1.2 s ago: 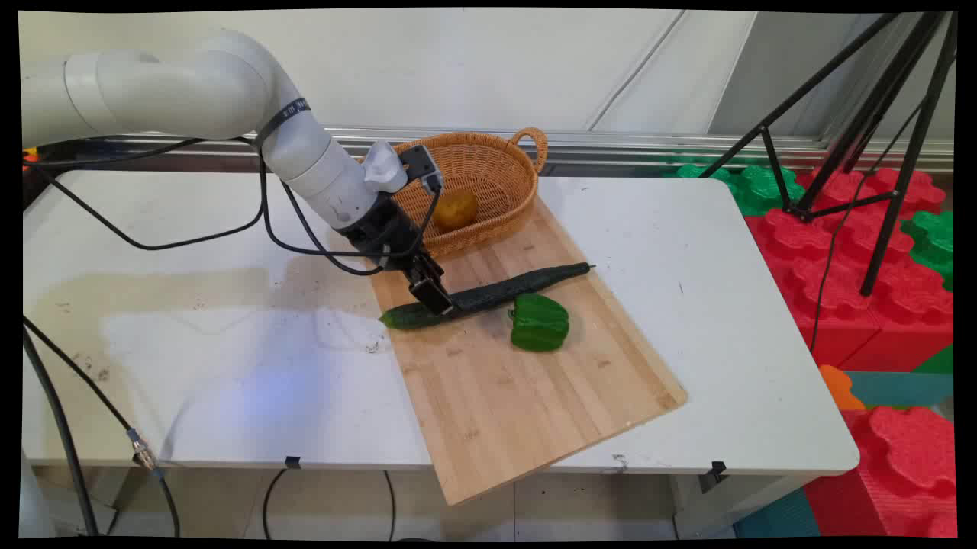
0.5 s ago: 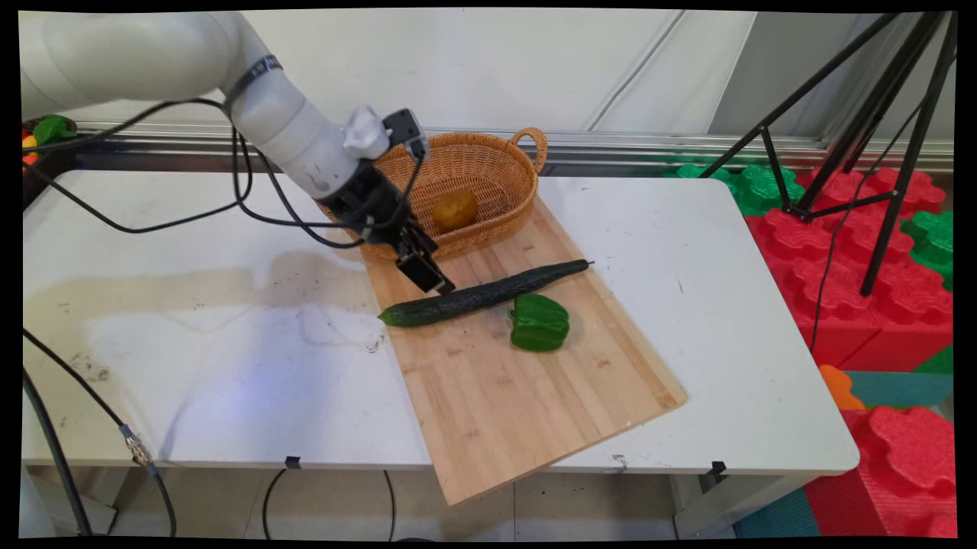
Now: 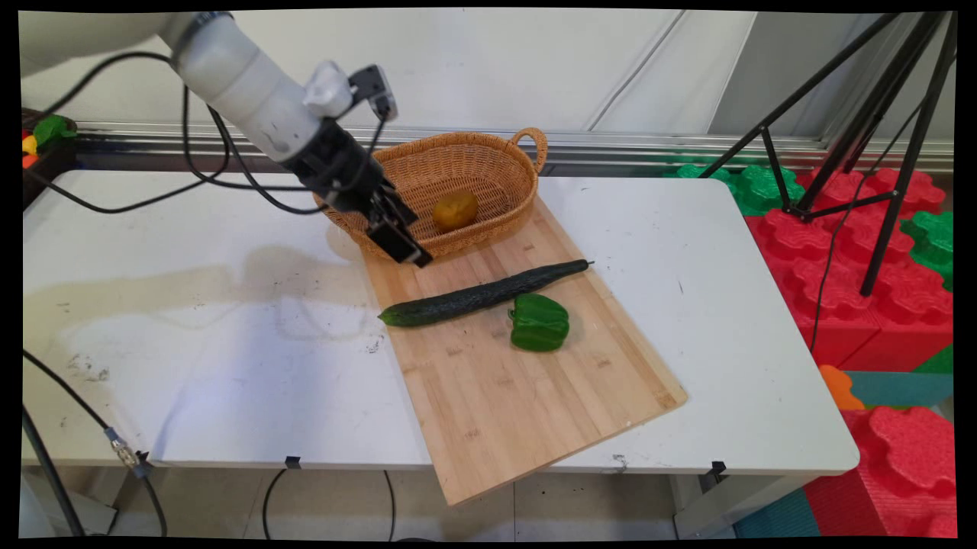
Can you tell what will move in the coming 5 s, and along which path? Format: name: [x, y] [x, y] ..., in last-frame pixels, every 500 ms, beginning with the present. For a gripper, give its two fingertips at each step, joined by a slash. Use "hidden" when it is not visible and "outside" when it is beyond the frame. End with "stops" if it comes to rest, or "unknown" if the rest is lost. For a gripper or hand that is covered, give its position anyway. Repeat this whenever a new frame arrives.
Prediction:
yellow-brown potato: [455, 210] [455, 210] [455, 210] [455, 210] [455, 210] [455, 210] [455, 210] [457, 209] [465, 200] stops
black robot gripper: [426, 264]/[415, 220] [399, 219]/[389, 178] [393, 198]/[387, 158] [412, 187]/[402, 151] [434, 192]/[422, 162] [448, 197]/[435, 169] [458, 202]/[446, 175] [469, 201]/[456, 176] [473, 192]/[461, 168] stops

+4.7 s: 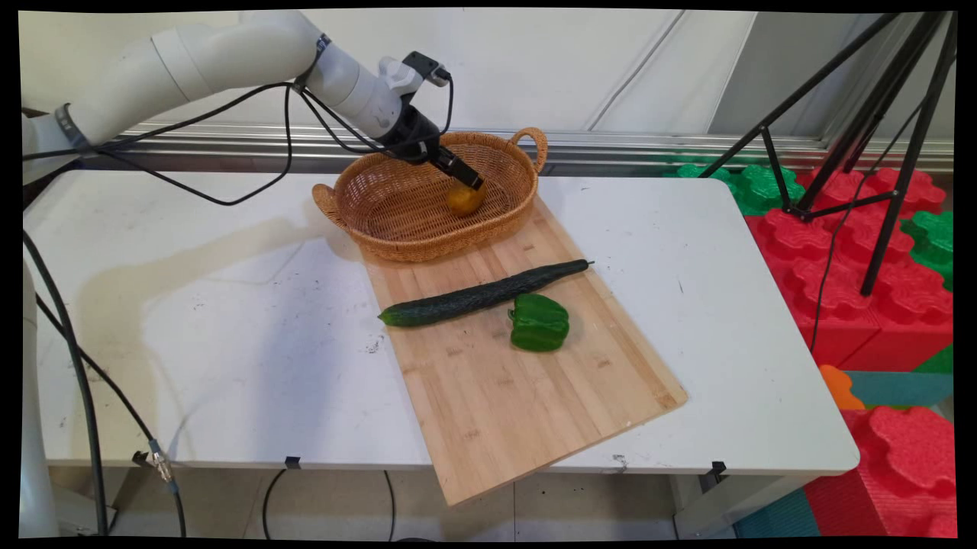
yellow-brown potato: [466, 195] [464, 192] [460, 186] [456, 180] [449, 173] [442, 168] [441, 176] [447, 194] [445, 230] [441, 268] [437, 296]
black robot gripper: [479, 186]/[467, 163] [481, 193]/[469, 170] [477, 195]/[469, 176] [472, 192]/[465, 173] [464, 185]/[458, 165] [457, 182]/[450, 160] [454, 193]/[447, 168] [455, 215]/[448, 185] [449, 256]/[445, 220] [442, 295]/[441, 257] [438, 322]/[438, 284]

